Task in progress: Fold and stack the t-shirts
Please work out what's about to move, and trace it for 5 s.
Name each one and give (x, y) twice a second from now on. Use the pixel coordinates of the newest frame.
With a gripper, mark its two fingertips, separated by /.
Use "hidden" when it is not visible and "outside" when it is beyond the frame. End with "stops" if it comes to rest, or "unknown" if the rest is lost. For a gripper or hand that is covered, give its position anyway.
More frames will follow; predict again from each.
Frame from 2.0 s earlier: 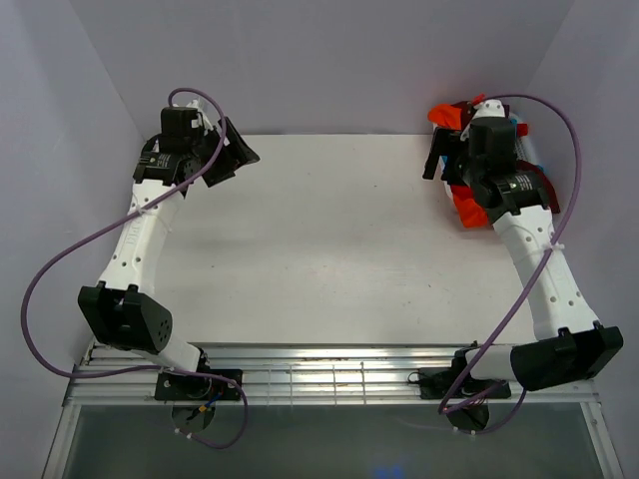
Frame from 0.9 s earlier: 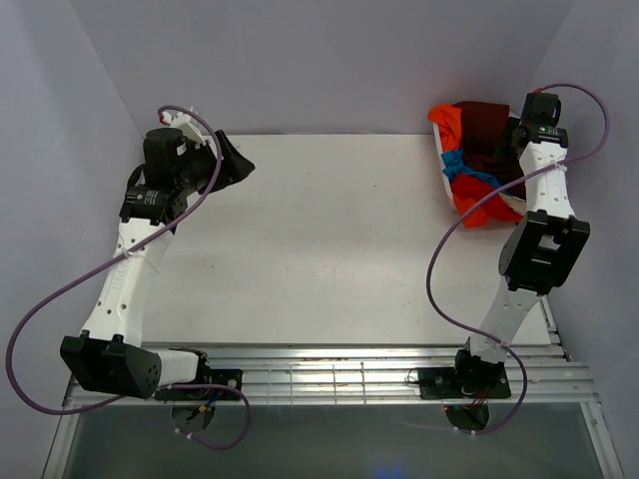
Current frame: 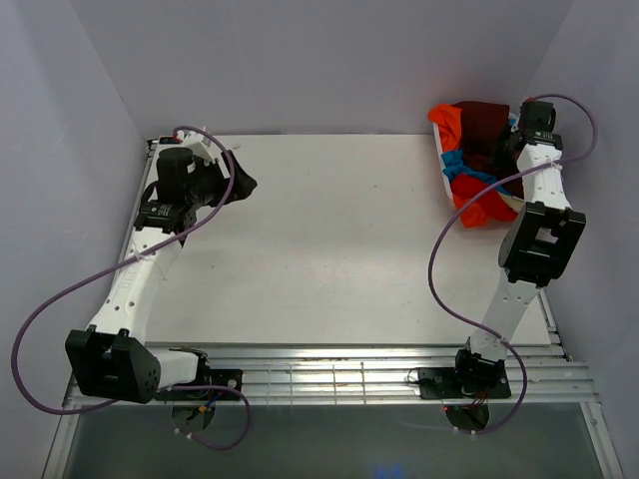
dark red t-shirt: (494, 155) (494, 155) (494, 155) (494, 155) (494, 155) (494, 154) (471, 145) (402, 154) (334, 177) (235, 209) (269, 281)
white basket of colourful shirts: (489, 168) (489, 168) (489, 168) (489, 168) (489, 168) (489, 168) (489, 168) (481, 172) (476, 174) stops
robot's left gripper: (231, 187)/(255, 182) (216, 193)/(242, 190) (216, 201)/(241, 196) (214, 212)/(240, 206) (211, 214)/(237, 208) (206, 221)/(233, 215) (208, 222)/(235, 215) (210, 222)/(236, 215) (203, 221)/(230, 213) (201, 221)/(228, 213) (216, 245)/(240, 239)
robot's right gripper: (492, 165)/(502, 169) (495, 149)/(495, 149) (482, 124)/(489, 124) (466, 143)/(495, 146) (471, 149)/(500, 151) (492, 164)/(492, 164) (415, 122)/(415, 122) (341, 102)/(341, 102) (247, 131)/(247, 131) (257, 105)/(257, 105) (380, 222)/(380, 222)

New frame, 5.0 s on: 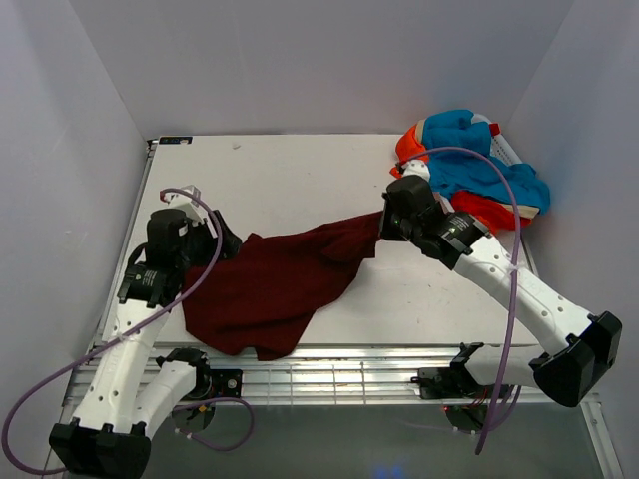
dark red t-shirt: (270, 282) (311, 282) (312, 282) (312, 282) (312, 282) (311, 281) (312, 268) (319, 247) (323, 237) stops
robot's left gripper: (216, 245)/(240, 239) (248, 281)/(267, 277) (241, 346)/(260, 341) (249, 336)/(269, 330) (254, 329)/(271, 323) (257, 321)/(275, 317) (258, 293)/(274, 288) (259, 233)/(275, 229) (226, 225)/(244, 220) (229, 243)/(241, 241) (233, 262)/(243, 260)
robot's right gripper: (381, 222)/(381, 222) (417, 245)/(444, 248) (398, 244)/(425, 244) (368, 272)/(390, 269) (364, 286)/(383, 282) (362, 291)/(381, 287) (362, 280)/(370, 279) (351, 270)/(368, 266) (345, 272)/(362, 267) (340, 268)/(355, 263) (338, 260)/(353, 256)

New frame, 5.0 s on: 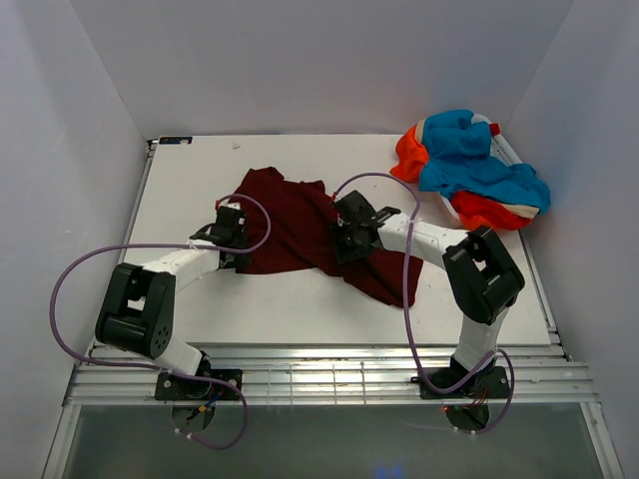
dark red t-shirt: (323, 237) (323, 237) (323, 237) (322, 236) (321, 235) (330, 231) (333, 232) (332, 227) (332, 194) (328, 198) (366, 252)
robot's left gripper: (233, 262)/(244, 261) (242, 265)/(251, 264) (246, 263)/(247, 263) (246, 263)/(247, 263) (244, 264)/(244, 264) (237, 240)/(237, 240) (216, 232)/(216, 231) (212, 195)/(212, 195) (210, 131)/(210, 131) (158, 114)/(158, 114) (182, 141)/(182, 141)
robot's right gripper: (338, 260)/(353, 256) (341, 261)/(352, 258) (347, 261)/(348, 260) (339, 258)/(352, 253) (347, 252)/(347, 252) (358, 237)/(358, 237) (384, 252)/(387, 251) (384, 225)/(384, 225) (430, 128)/(430, 128) (515, 116)/(515, 116) (529, 82)/(529, 82)

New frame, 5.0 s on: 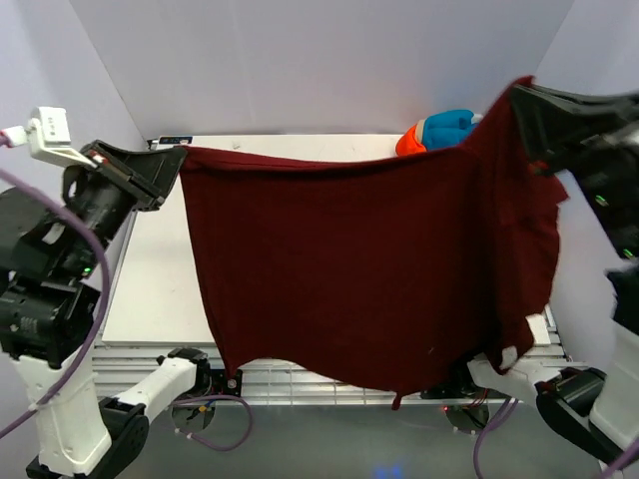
dark red t-shirt: (369, 256) (323, 284) (309, 293) (308, 285) (308, 284) (308, 284) (308, 284) (308, 284) (304, 279) stops
robot's left gripper: (183, 144)/(183, 144) (218, 227)/(218, 227) (201, 177)/(213, 171) (203, 197)/(217, 191) (208, 216)/(222, 210) (212, 221)/(226, 215) (219, 234)/(233, 228) (218, 237)/(231, 232) (212, 232)/(225, 227) (212, 220)/(225, 214) (219, 230)/(224, 227)
robot's right gripper: (511, 78)/(511, 78) (357, 183)/(357, 183) (361, 155)/(380, 150) (368, 207)/(384, 203) (355, 217)/(369, 213) (356, 217)/(369, 213) (365, 222)/(369, 221) (372, 208)/(372, 208) (392, 163)/(399, 161) (403, 192)/(406, 191) (389, 245)/(389, 245)

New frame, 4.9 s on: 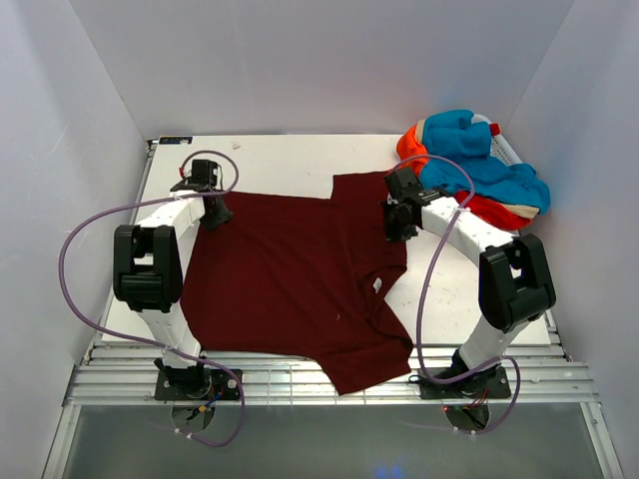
robot's left gripper: (217, 226)/(224, 222) (223, 237)/(227, 236) (222, 239)/(225, 237) (217, 244)/(221, 242) (210, 198)/(220, 192) (202, 202)/(212, 199) (197, 197)/(206, 194) (196, 202)/(205, 200) (196, 202)/(205, 200) (193, 202)/(199, 200) (199, 197)/(199, 197)
robot's right gripper: (390, 240)/(390, 240) (392, 262)/(392, 262) (398, 253)/(398, 253) (401, 234)/(401, 234) (381, 165)/(394, 163) (384, 178)/(399, 176) (372, 170)/(389, 170) (370, 172)/(383, 172) (364, 178)/(364, 178) (364, 180)/(364, 180) (371, 185)/(371, 185)

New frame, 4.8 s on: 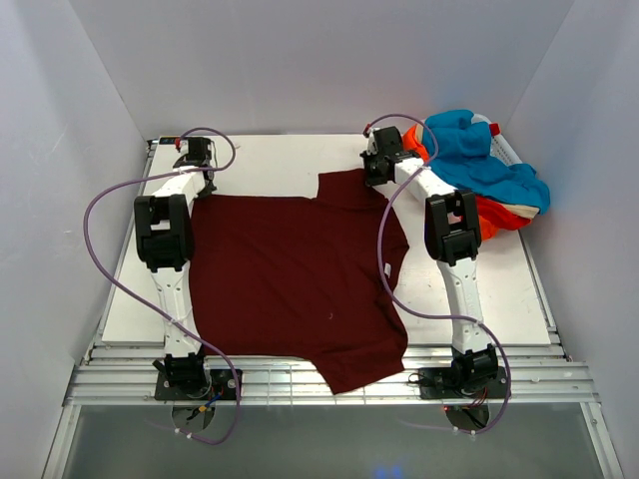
dark red t-shirt: (299, 276) (298, 277) (296, 282) (294, 293) (293, 301) (293, 303) (294, 303) (295, 302) (294, 301) (299, 285) (306, 266)
robot's left gripper: (198, 197)/(198, 197) (200, 197)/(200, 197) (194, 201)/(194, 201) (189, 219)/(189, 219) (183, 240)/(183, 240) (183, 268)/(183, 268) (178, 238)/(178, 238) (198, 252)/(198, 252) (196, 249)/(196, 249) (192, 240)/(192, 240) (202, 223)/(202, 223)
robot's right gripper: (368, 184)/(368, 184) (375, 179)/(375, 179) (384, 188)/(384, 188) (376, 217)/(376, 217) (384, 260)/(384, 260) (383, 282)/(388, 280) (386, 270)/(390, 268) (394, 249)/(394, 249) (401, 251)/(401, 251) (406, 238)/(406, 238) (401, 193)/(401, 193)

